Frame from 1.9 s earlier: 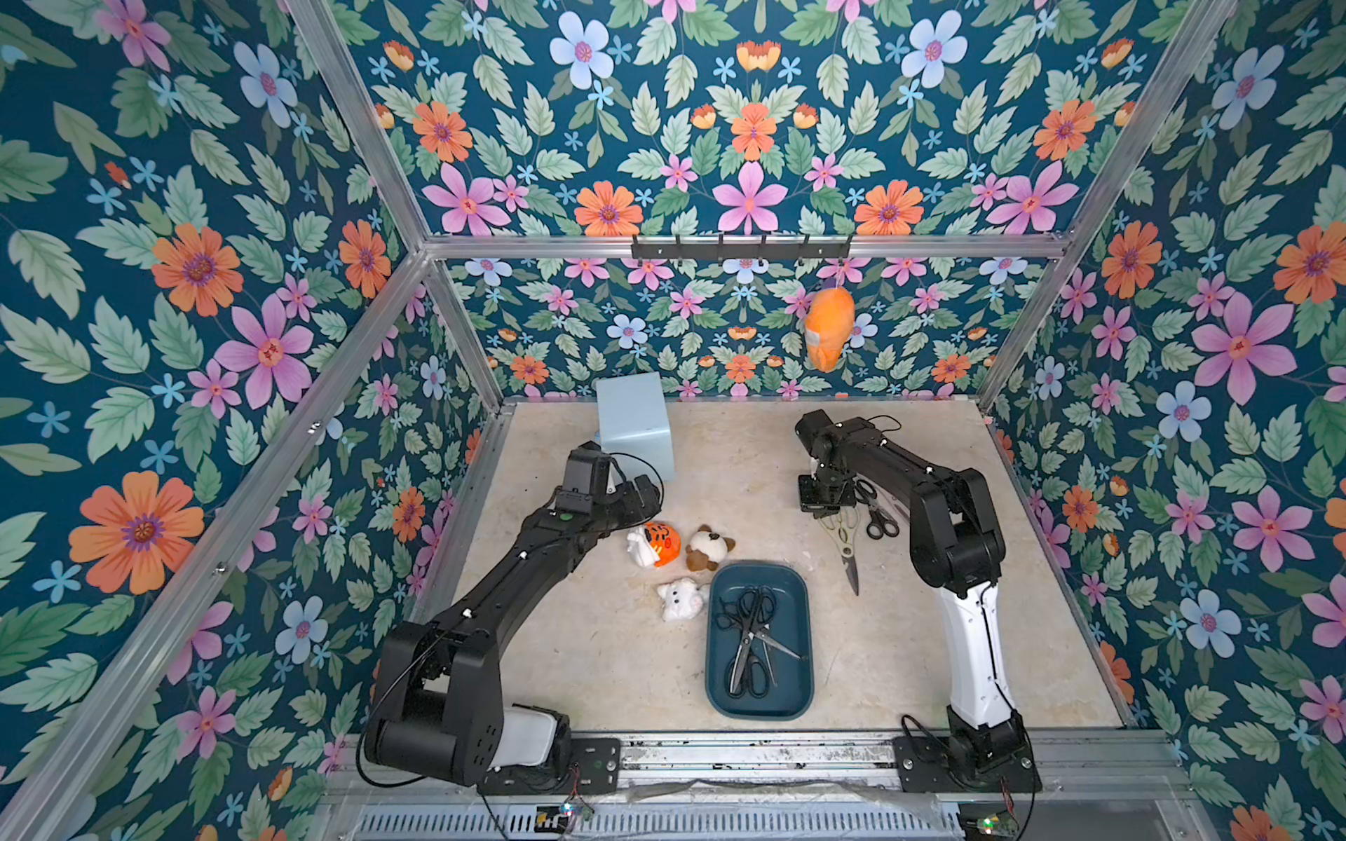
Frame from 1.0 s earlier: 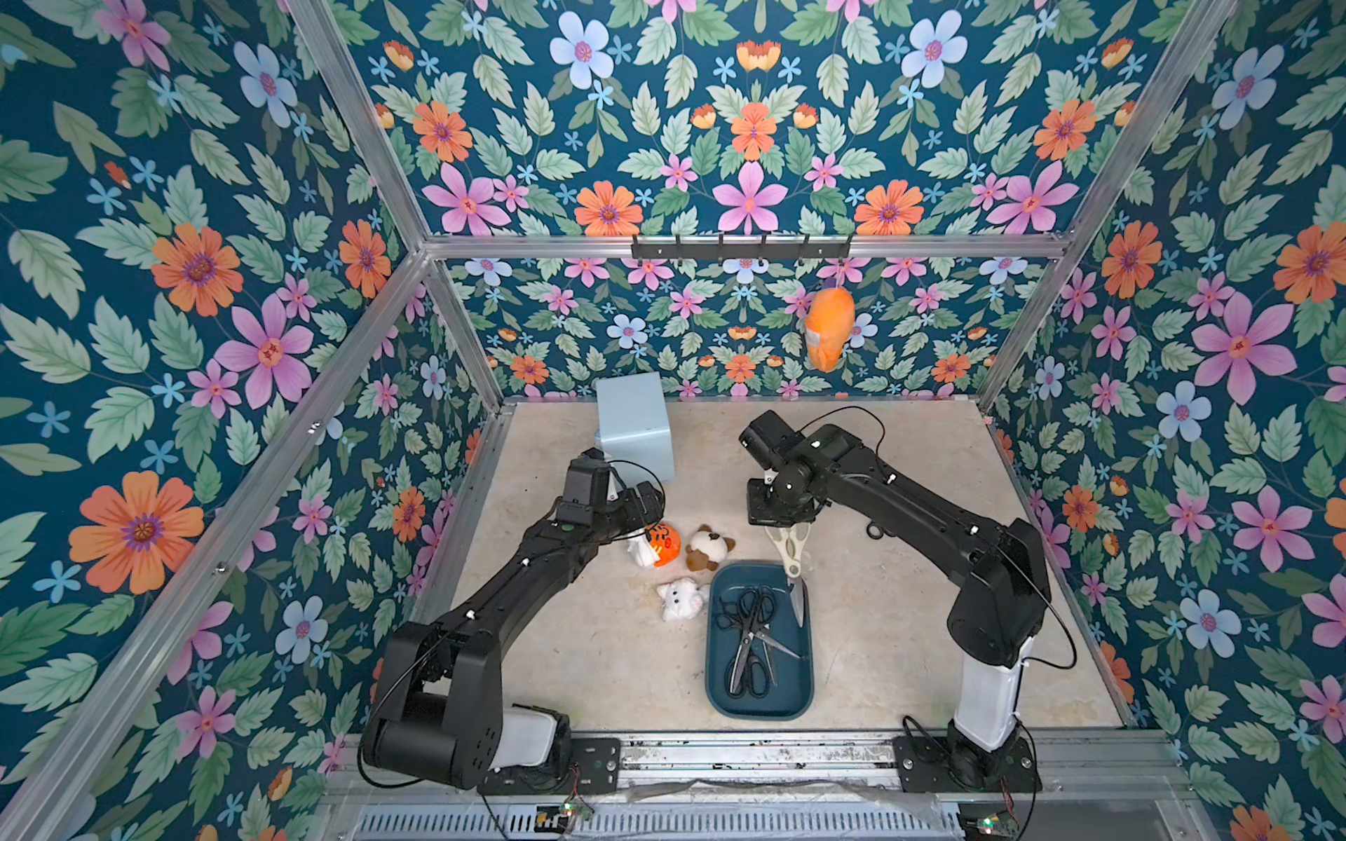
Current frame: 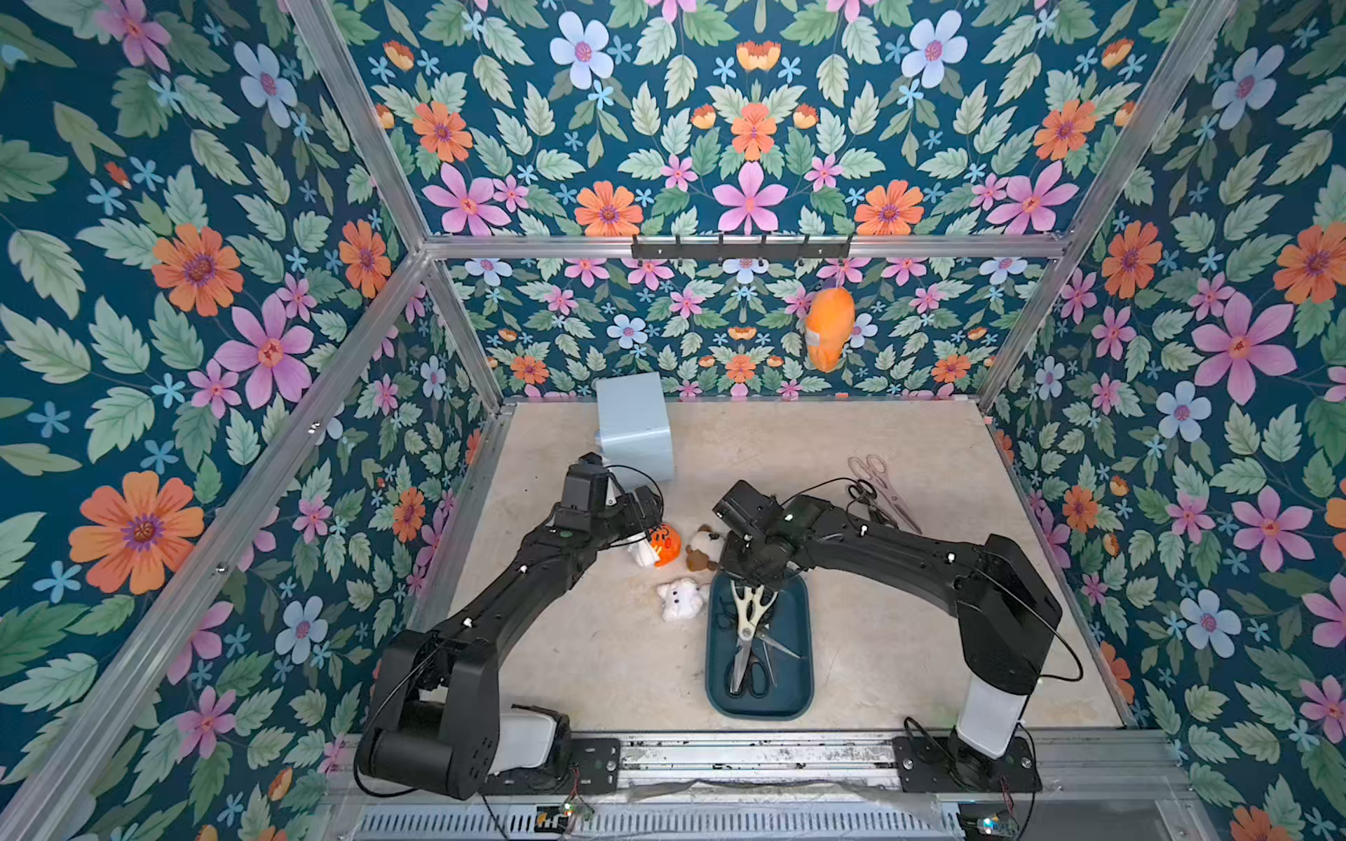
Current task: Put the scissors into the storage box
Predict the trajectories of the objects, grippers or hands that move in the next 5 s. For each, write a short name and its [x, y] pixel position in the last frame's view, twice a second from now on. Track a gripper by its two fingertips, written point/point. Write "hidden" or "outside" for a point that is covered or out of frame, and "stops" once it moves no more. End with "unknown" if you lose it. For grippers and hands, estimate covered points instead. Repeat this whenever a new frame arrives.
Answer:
black-handled scissors: [869, 498] [869, 498] hidden hidden [869, 498] [869, 498] [869, 497] [869, 495] [869, 487] [831, 502] [771, 585]
left gripper: [650, 502]/[658, 515] [648, 501]/[657, 513] [653, 493]/[661, 506] [661, 485]/[670, 497] [669, 481]/[677, 494] [673, 480]/[682, 493] [675, 479]/[683, 491] [675, 477]/[684, 490] [677, 476]/[685, 488] [673, 482]/[681, 495] [663, 494]/[671, 507]
right gripper: [742, 587]/[755, 587] [744, 594]/[764, 594] [773, 552]/[796, 555] [815, 507]/[838, 513] [839, 486]/[863, 488] [842, 489]/[866, 486] [848, 495]/[865, 491] [852, 490]/[863, 488] [852, 479]/[863, 477] [814, 494]/[824, 492] [753, 576]/[763, 574]

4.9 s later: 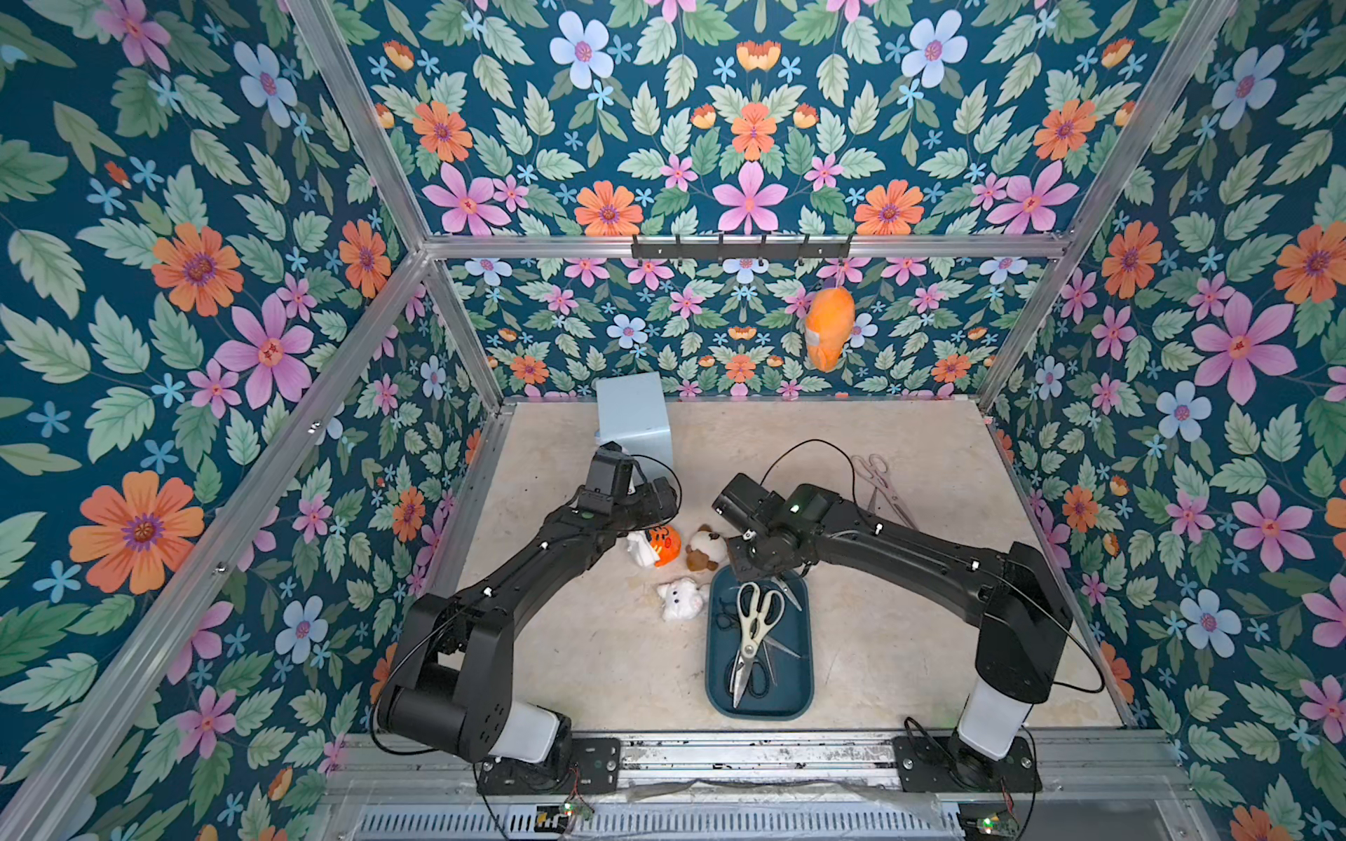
black-handled scissors: [774, 578] [761, 614] [759, 616] [757, 618] [757, 618] [757, 618] [757, 618] [757, 618] [757, 618] [757, 618] hidden
small black scissors: [869, 519] [869, 519] [869, 519] [869, 519] [869, 519] [869, 521] [869, 523] [869, 521] [863, 516] [817, 551] [767, 649]
right gripper: [755, 570]/[765, 568] [744, 599]/[755, 597] [751, 585]/[769, 584] [807, 521]/[827, 527] [837, 518]/[858, 523] [848, 522]/[868, 526] [854, 527]/[867, 529] [855, 525]/[866, 527] [848, 521]/[858, 523] [800, 556]/[811, 558] [753, 645]/[764, 642]

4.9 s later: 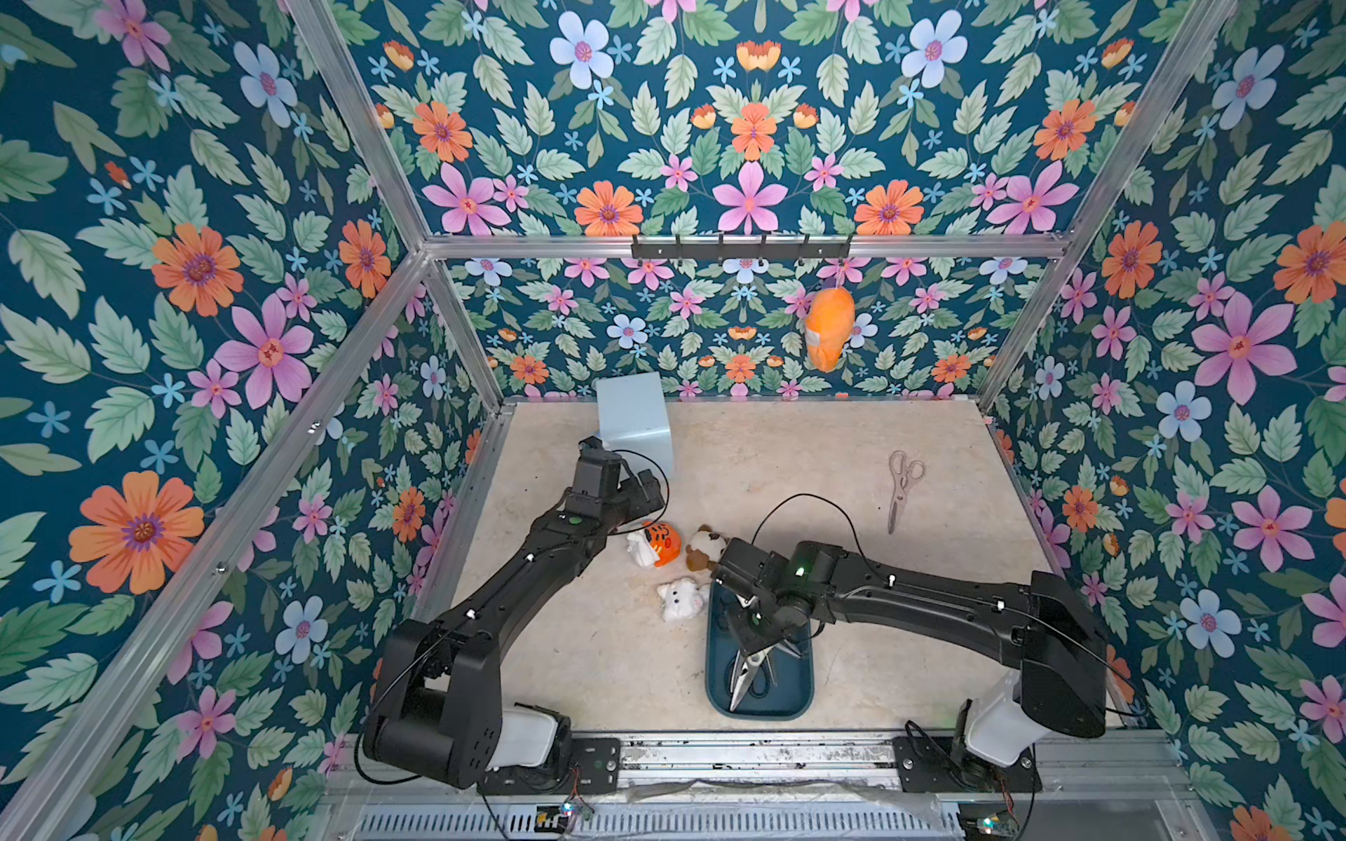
small black scissors: [768, 648] [766, 659] [768, 672] stops
pink scissors: [900, 488] [900, 488] [900, 488] hidden hidden [900, 488] [902, 488] [902, 488] [902, 491] [893, 486] [858, 494]
right gripper: [753, 643]/[763, 641] [750, 653]/[765, 649] [762, 622]/[781, 620] [823, 523]/[844, 528] [871, 488]/[890, 499] [903, 464]/[918, 479] [904, 463]/[916, 477] [906, 464]/[915, 475] [905, 465]/[912, 474] [900, 457]/[906, 465] [871, 467]/[877, 476]

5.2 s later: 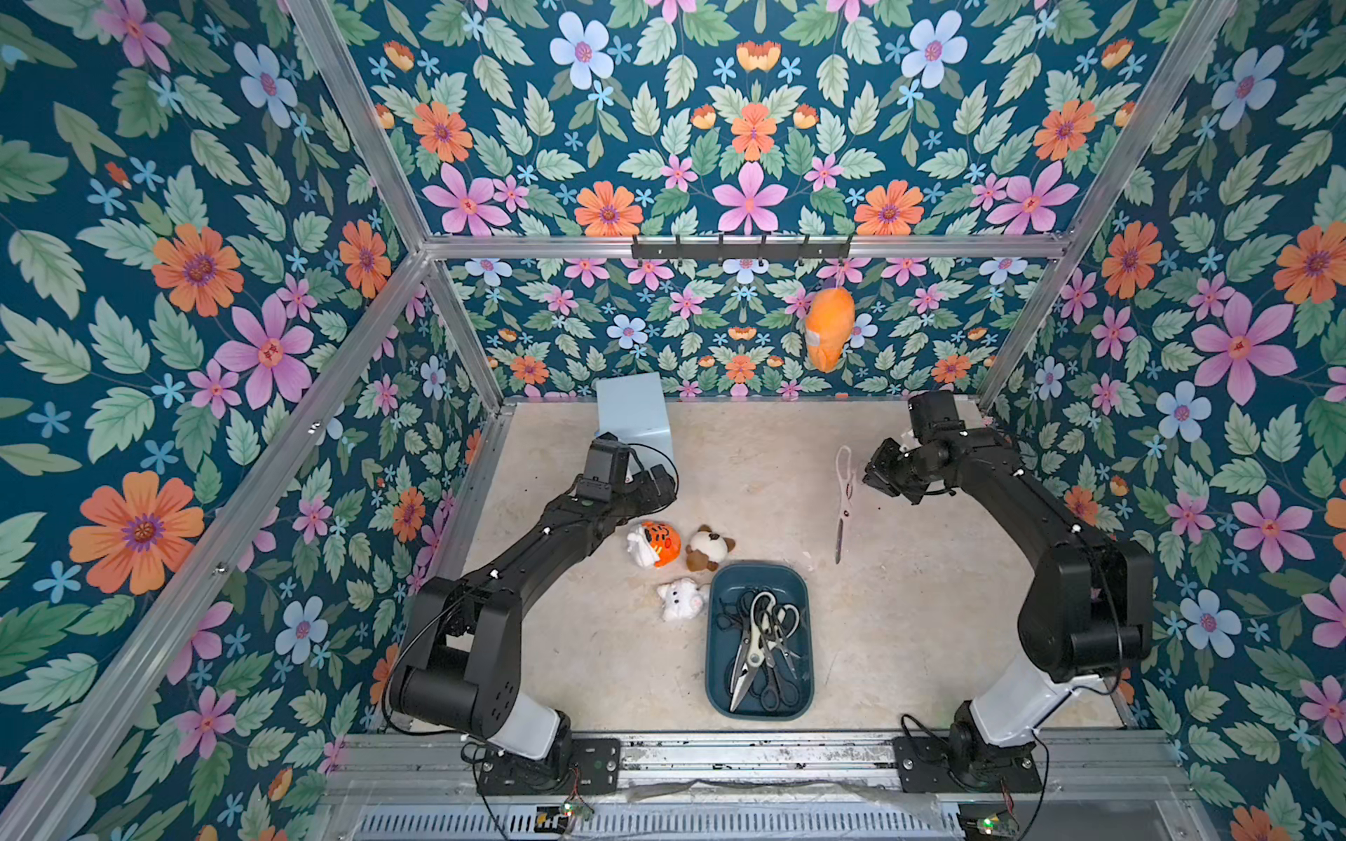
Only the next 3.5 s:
pink scissors: [843, 498] [780, 572] [759, 635] stops
left gripper: [663, 481]/[671, 494] [656, 481]/[665, 494] [650, 481]/[658, 494] [643, 481]/[652, 493] [628, 480]/[639, 492] [587, 490]/[598, 499] [565, 521]/[578, 525] [581, 542]/[595, 547]
right gripper: [858, 473]/[864, 481] [791, 542]/[797, 551] [759, 591]/[765, 599] [756, 586]/[767, 599] [773, 566]/[789, 582] [861, 532]/[880, 543] [921, 545]/[940, 552] [911, 540]/[932, 549]

